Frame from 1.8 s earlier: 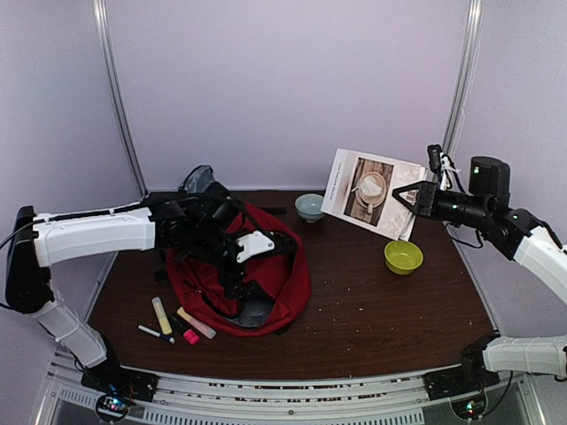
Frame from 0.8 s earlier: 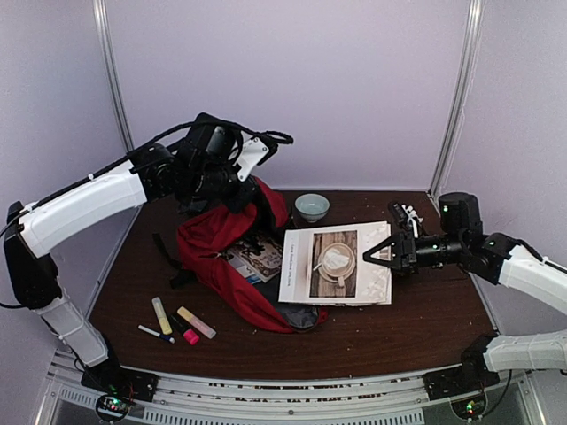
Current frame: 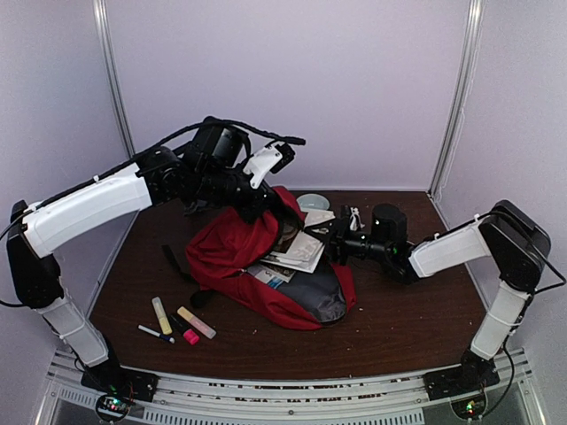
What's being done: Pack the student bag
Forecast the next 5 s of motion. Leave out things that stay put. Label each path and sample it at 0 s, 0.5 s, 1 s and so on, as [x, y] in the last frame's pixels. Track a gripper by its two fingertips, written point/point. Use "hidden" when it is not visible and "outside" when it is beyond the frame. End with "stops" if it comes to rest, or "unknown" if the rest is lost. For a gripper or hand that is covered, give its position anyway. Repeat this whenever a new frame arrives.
white book with coffee cover: [285, 241] [280, 263] [275, 278] [273, 283] stops
red backpack: [268, 263] [273, 269] [275, 273] stops
gray zipper pouch: [199, 188] [199, 188] [199, 188] [199, 188] [200, 187] [202, 147] [228, 158] [272, 248] [285, 272] [317, 268] [402, 248]
robot's left gripper: [278, 202]/[279, 203] [280, 204]/[281, 206] [221, 168]/[245, 180] [168, 175]/[194, 174] [184, 191]/[198, 187] [191, 180]/[192, 180] [201, 130]/[202, 131] [255, 234]/[255, 235] [263, 254]/[263, 256] [253, 220]/[261, 252] [333, 258]/[346, 294]
robot's right gripper: [306, 229]/[308, 239] [294, 237]/[311, 257] [332, 250]/[362, 247] [344, 253]/[375, 243] [344, 251]/[376, 239] [346, 234]/[379, 221] [383, 187]/[398, 162] [348, 205]/[355, 175] [294, 282]/[300, 243] [329, 260]/[330, 258] [409, 251]/[411, 251]

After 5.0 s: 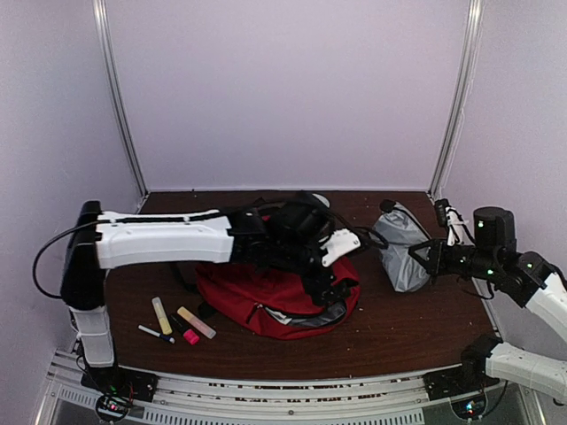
white book with coffee cover: [273, 283] [275, 281] [283, 273] [283, 273] [287, 271] [291, 269] [291, 272] [290, 280] [289, 282] [292, 275] hidden
red backpack: [275, 274] [275, 274] [277, 275] [279, 274] [281, 274] [281, 273] [282, 274] [283, 277] [282, 273] [292, 266] [289, 266]
gray zipper pouch: [403, 248] [398, 265] [374, 276] [326, 271] [296, 263] [282, 262] hidden hidden hidden hidden hidden
robot's left gripper: [333, 258]/[346, 294] [308, 275]/[316, 299] [288, 227]/[288, 227] [296, 233]/[297, 233] [297, 227]/[297, 228] [290, 223]/[291, 223] [287, 227]/[287, 227] [291, 232]/[309, 260] [217, 262]/[242, 275] [222, 273]/[243, 288] [205, 285]/[230, 300]
robot's right gripper: [409, 251]/[411, 251] [411, 266]/[412, 266] [391, 278]/[392, 278] [335, 269]/[336, 269] [272, 247]/[273, 248] [266, 253]/[267, 254] [277, 244]/[292, 246] [336, 260]/[356, 255] [357, 290]/[362, 288] [378, 238]/[380, 238] [350, 232]/[364, 228]

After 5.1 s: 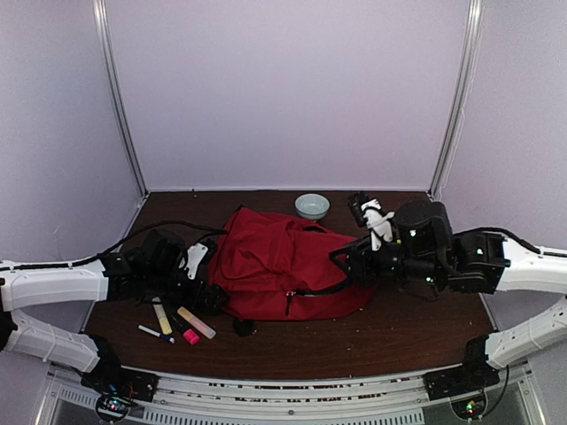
red backpack: [289, 267] [291, 267] [294, 267] [294, 268] [295, 268] [290, 267] [280, 266] [276, 266] [272, 266] [269, 266] [265, 266]
robot's left gripper: [204, 284]/[229, 299] [218, 286]/[233, 295] [230, 288]/[231, 288] [233, 288]/[233, 288] [234, 288]/[234, 288] [230, 286]/[231, 287] [201, 275]/[202, 275] [215, 249]/[229, 267] [316, 273]/[321, 301] [318, 282]/[318, 283] [301, 273]/[301, 274]
robot's right gripper: [330, 255]/[344, 248] [292, 319]/[305, 308] [285, 296]/[300, 289] [297, 294]/[311, 288] [302, 306]/[312, 302] [309, 295]/[310, 295] [365, 279]/[365, 279] [351, 287]/[351, 287] [356, 285]/[356, 285] [362, 275]/[362, 275] [348, 252]/[349, 252]

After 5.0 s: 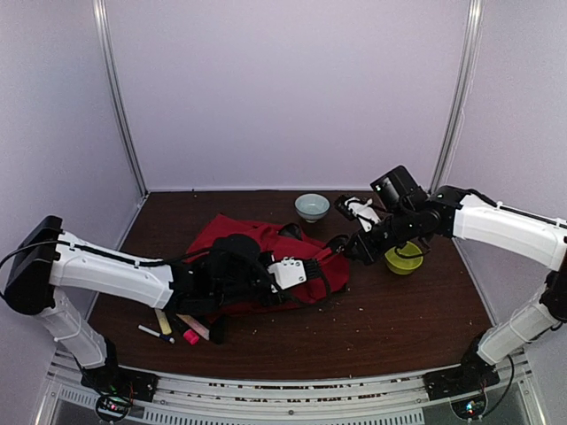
red backpack: [264, 266] [264, 267] [264, 269] [265, 270] [269, 269] [270, 271] [271, 273] [272, 276] [274, 286] [274, 293] [272, 295]
robot's left gripper: [301, 273]/[301, 274] [301, 294]/[302, 297] [313, 290]/[315, 299] [304, 288]/[306, 294] [305, 289]/[305, 289] [285, 298]/[285, 298] [270, 296]/[273, 310] [218, 299]/[228, 310] [203, 274]/[218, 282] [205, 237]/[220, 245] [259, 333]/[261, 355]
robot's right gripper: [348, 252]/[349, 252] [341, 283]/[342, 283] [342, 284]/[342, 283] [343, 282]/[343, 282] [363, 258]/[364, 258] [364, 239]/[364, 238] [353, 233]/[354, 233] [356, 259]/[357, 259] [345, 309]/[346, 309] [310, 358]/[310, 357] [306, 350]/[306, 350]

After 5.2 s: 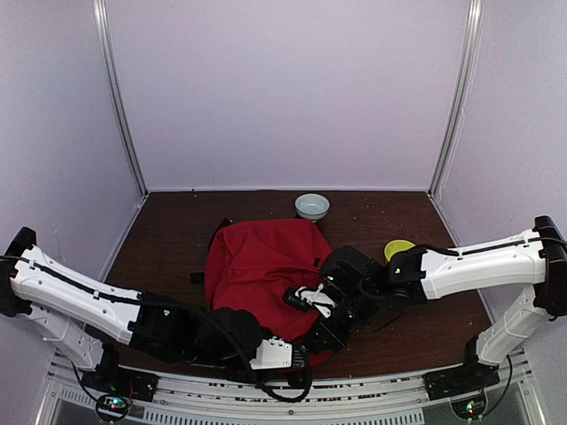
robot's left gripper: [278, 343]/[277, 369] [262, 341]/[262, 341] [264, 340]/[264, 340] [236, 316]/[241, 347] [311, 309]/[319, 343] [308, 304]/[322, 335] [315, 319]/[316, 320] [305, 317]/[306, 318] [300, 311]/[301, 312] [291, 310]/[291, 311] [297, 294]/[305, 328]
robot's right gripper: [305, 349]/[305, 349] [324, 321]/[325, 320] [362, 274]/[363, 274] [336, 294]/[336, 293] [330, 298]/[330, 297] [335, 292]/[336, 291] [343, 284]/[344, 284] [341, 265]/[341, 265] [333, 258]/[334, 258] [328, 262]/[329, 262] [356, 238]/[368, 236]

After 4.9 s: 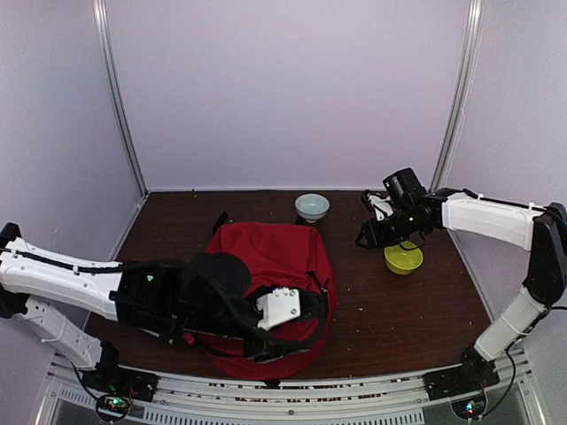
red backpack: [265, 299] [264, 299] [264, 299] [281, 294] [304, 268] [309, 273] [308, 283] [308, 288] [299, 274] [291, 262] [295, 266]
robot's left gripper: [304, 311]/[308, 347] [191, 249]/[217, 261] [201, 285]/[223, 292] [239, 299]/[243, 301] [307, 314]/[309, 321] [270, 226]/[279, 260] [253, 184]/[259, 227] [288, 206]/[288, 221] [261, 218]/[261, 219] [271, 247]/[271, 248] [287, 251]/[287, 252]
robot's right gripper: [356, 243]/[368, 241] [325, 273]/[348, 267] [318, 308]/[330, 306] [334, 280]/[334, 280] [338, 212]/[339, 212] [328, 214]/[329, 213] [317, 246]/[317, 244] [319, 255]/[319, 254] [339, 197]/[340, 196] [303, 187]/[306, 184] [342, 166]/[352, 161]

